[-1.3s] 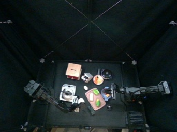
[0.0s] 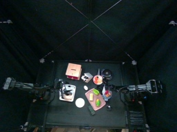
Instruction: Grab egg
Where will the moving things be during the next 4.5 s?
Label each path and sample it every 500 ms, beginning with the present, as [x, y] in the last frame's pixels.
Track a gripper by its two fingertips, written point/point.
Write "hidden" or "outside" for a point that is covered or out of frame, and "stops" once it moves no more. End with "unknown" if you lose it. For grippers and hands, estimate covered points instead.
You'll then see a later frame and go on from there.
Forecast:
robot's right gripper: [96, 88]/[96, 88] [86, 90]/[86, 90] [86, 93]/[86, 93] [87, 92]/[87, 92] [88, 88]/[88, 88] [85, 90]/[85, 90] [85, 92]/[87, 88] [83, 91]/[86, 86] stops

